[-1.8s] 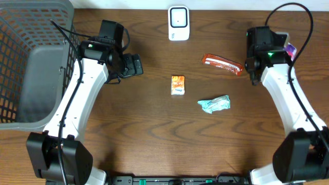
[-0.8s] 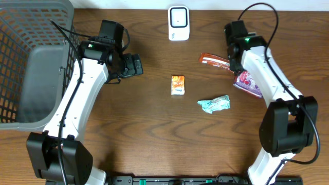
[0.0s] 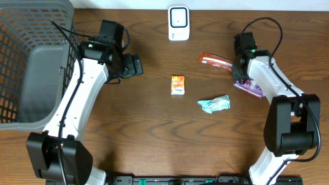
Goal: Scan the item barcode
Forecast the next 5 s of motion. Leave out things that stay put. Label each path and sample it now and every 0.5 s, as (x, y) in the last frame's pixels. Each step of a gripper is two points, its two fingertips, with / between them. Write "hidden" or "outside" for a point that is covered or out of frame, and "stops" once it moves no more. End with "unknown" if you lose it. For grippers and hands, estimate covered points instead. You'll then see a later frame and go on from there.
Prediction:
purple and pink packet: (251, 82) (259, 83) (257, 85) (255, 86) (258, 82) (253, 78) (246, 77) (254, 81) (263, 86) (264, 88) (258, 89)
robot's right gripper: (242, 75)/(256, 74) (250, 83)/(250, 83) (242, 66)/(242, 66) (237, 70)/(252, 72) (234, 85)/(251, 85) (243, 87)/(243, 87) (242, 70)/(242, 70) (264, 88)/(268, 93) (283, 70)/(299, 85) (275, 70)/(293, 81) (257, 86)/(270, 94)

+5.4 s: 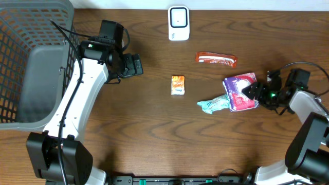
purple and pink packet: (241, 92) (243, 92) (240, 91) (238, 45) (198, 22) (180, 13) (236, 24) (291, 52) (302, 59) stops
robot's right gripper: (244, 89)/(256, 96) (247, 74)/(264, 78) (240, 84)/(240, 84) (247, 31)/(248, 31) (191, 16)/(192, 16) (179, 5)/(181, 6) (246, 15)/(247, 16) (307, 40)/(315, 50) (298, 25)/(314, 41) (229, 27)/(246, 28) (207, 50)/(225, 39)

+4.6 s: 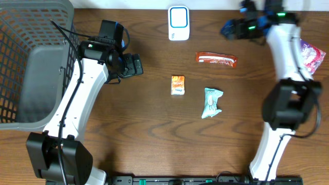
red snack bar: (216, 59) (216, 59) (215, 59) (212, 60) (209, 60) (214, 63) (231, 70) (226, 71) (222, 72) stops
robot's right gripper: (217, 35)/(236, 33) (205, 54)/(221, 40) (208, 70)/(220, 55) (216, 65)/(227, 50) (219, 62)/(219, 62) (207, 67)/(207, 67) (234, 76)/(239, 78) (225, 62)/(240, 60) (210, 62)/(226, 55) (225, 61)/(237, 64) (218, 64)/(224, 67)

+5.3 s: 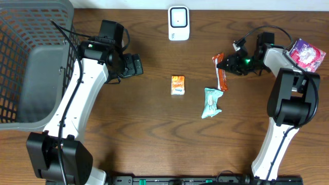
red snack bar: (220, 72) hidden hidden (186, 15) (203, 13) (246, 16) (282, 36) (268, 46) stops
robot's right gripper: (217, 66)/(221, 68) (211, 71)/(211, 71) (214, 30)/(214, 30) (183, 3)/(183, 3) (181, 1)/(181, 1) (267, 3)/(267, 3) (274, 32)/(276, 31) (292, 45)/(304, 43) (240, 45)/(261, 48) (209, 87)/(227, 88) (208, 104)/(223, 101)

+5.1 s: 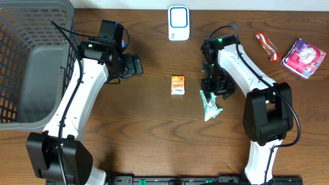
teal wrapped packet: (210, 104) (209, 102) (207, 88) (193, 24) (187, 9) (211, 22) (247, 42) (283, 61) hidden (285, 63) (285, 63)
robot's right gripper: (209, 103)/(223, 100) (207, 106)/(214, 105) (207, 90)/(207, 90) (192, 14)/(192, 14) (182, 15)/(182, 15) (232, 24)/(232, 24) (283, 41)/(305, 53) (240, 50)/(258, 60) (181, 81)/(200, 82) (175, 85)/(186, 87) (174, 92)/(174, 92)

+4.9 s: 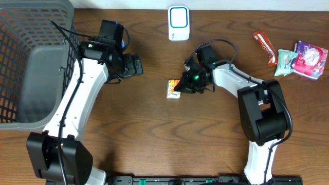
orange tissue pack: (174, 89) (189, 72) (187, 75) (194, 82) (201, 89) (202, 90) (200, 87) (191, 75) (200, 85) (199, 82) (195, 76)
robot's right gripper: (175, 91)/(175, 91) (191, 73)/(191, 73) (189, 76)/(189, 76) (200, 91)/(205, 92) (199, 76)/(218, 76) (192, 93)/(202, 93) (198, 92)/(198, 92) (188, 79)/(188, 79) (213, 88)/(218, 92) (211, 75)/(220, 79) (200, 85)/(205, 87)

